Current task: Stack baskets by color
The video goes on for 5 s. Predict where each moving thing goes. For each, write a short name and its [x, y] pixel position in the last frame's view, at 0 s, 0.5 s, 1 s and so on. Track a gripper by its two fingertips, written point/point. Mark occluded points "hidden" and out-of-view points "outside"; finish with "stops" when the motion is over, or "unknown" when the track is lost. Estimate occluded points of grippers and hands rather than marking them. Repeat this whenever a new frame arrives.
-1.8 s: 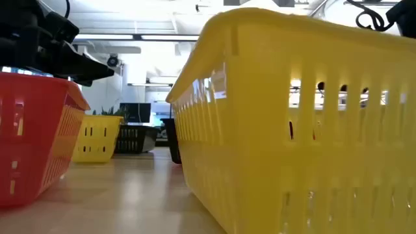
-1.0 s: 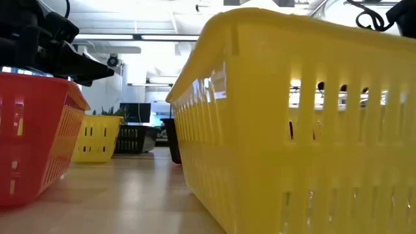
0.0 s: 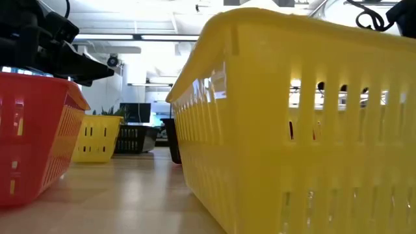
robot's right gripper: [312, 94]/[312, 94] [312, 94]/[312, 94] [312, 94]/[312, 94] [312, 94]/[312, 94] [312, 94]/[312, 94] [312, 93]/[312, 94] [309, 72]/[310, 73] [310, 52]/[311, 53] [311, 45]/[311, 48] [309, 47]/[309, 49] [310, 31]/[311, 33]

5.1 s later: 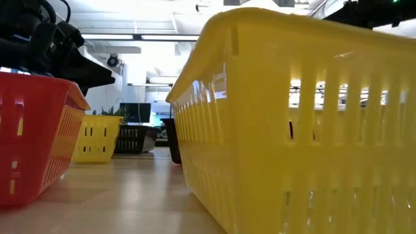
red plastic basket: [318, 138] [318, 138] [318, 138] [318, 138] [318, 138] [318, 138] hidden hidden hidden hidden [218, 70]
robot's right gripper: [309, 35]/[310, 37] [306, 69]/[307, 70] [308, 93]/[308, 92] [314, 122]/[311, 119] [319, 143]/[315, 139] [321, 146]/[321, 146] [300, 131]/[300, 131] [251, 88]/[251, 88] [208, 48]/[208, 48] [194, 68]/[194, 68] [201, 73]/[201, 73]

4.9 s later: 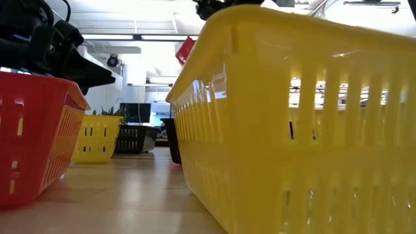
robot's left gripper: [114, 80]/[111, 75] [114, 82]/[111, 78] [114, 82]/[111, 78] [114, 82]/[111, 78] [114, 82]/[111, 78] [111, 72]/[108, 67] [118, 55]/[116, 48] [113, 47]/[109, 37] [71, 50]/[64, 34] outside outside
robot's right gripper: [199, 72]/[199, 72] [199, 92]/[199, 92] [203, 117]/[203, 117] [205, 125]/[205, 125] [208, 129]/[208, 129] [200, 116]/[201, 113] [194, 87]/[196, 85] [206, 81]/[209, 80] [213, 84]/[215, 82] stops

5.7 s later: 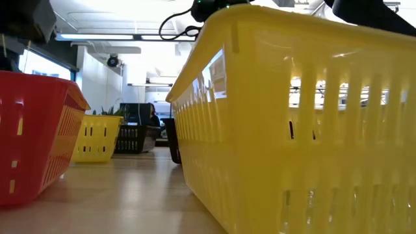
red plastic basket: [23, 136] [20, 135] [42, 73] [107, 48] [154, 51] [189, 73] [206, 86] [210, 93] [213, 98] hidden hidden
robot's left gripper: outside outside outside [102, 72]/[102, 72] [156, 71]/[156, 71] [172, 78]/[172, 78] [188, 64]/[188, 64] [194, 62]/[194, 62] [200, 85]/[200, 85] [197, 102]/[197, 102] [197, 110]/[197, 110]
robot's right gripper: [215, 85]/[218, 83] [214, 86]/[217, 86] [224, 85]/[226, 85] [228, 72]/[229, 72] [229, 66]/[232, 65] [231, 67]/[235, 67] [231, 67]/[235, 67] [231, 68]/[235, 68] [242, 73]/[246, 73] stops

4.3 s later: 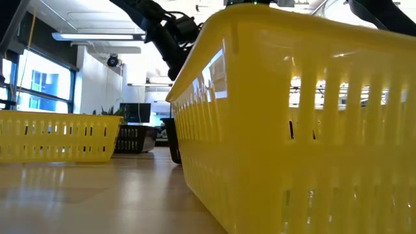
robot's left gripper: [198, 97]/[198, 97] [197, 108]/[197, 108] [197, 111]/[197, 111] [197, 111]/[197, 112] [197, 108]/[197, 109] [197, 108]/[197, 109] [201, 98]/[201, 98] [196, 96]/[196, 96] [197, 109]/[197, 109] [196, 114]/[196, 114] [193, 97]/[193, 96]
robot's right gripper: [243, 73]/[247, 73] [243, 74]/[247, 73] [244, 74]/[248, 74] [244, 74]/[248, 74] [241, 73]/[245, 73] [242, 72]/[245, 72] [243, 73]/[247, 72] [244, 73]/[248, 72] [245, 73]/[248, 73] [247, 73]/[251, 73] [237, 68]/[240, 69]

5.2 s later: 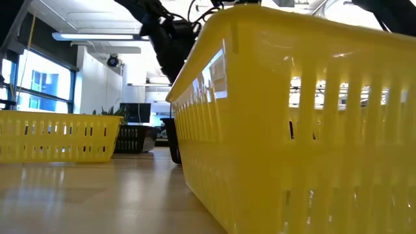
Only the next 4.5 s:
robot's left gripper: [185, 93]/[184, 92] [159, 88]/[159, 86] [142, 79]/[141, 76] [139, 77]/[137, 74] stops
robot's right gripper: [237, 69]/[241, 70] [270, 84]/[271, 86] [265, 91]/[266, 94] [258, 88]/[258, 91] [247, 119]/[249, 120] [243, 145]/[245, 142] [247, 142]/[247, 142] [250, 119]/[250, 119] [265, 82]/[265, 82] [300, 62]/[300, 62]

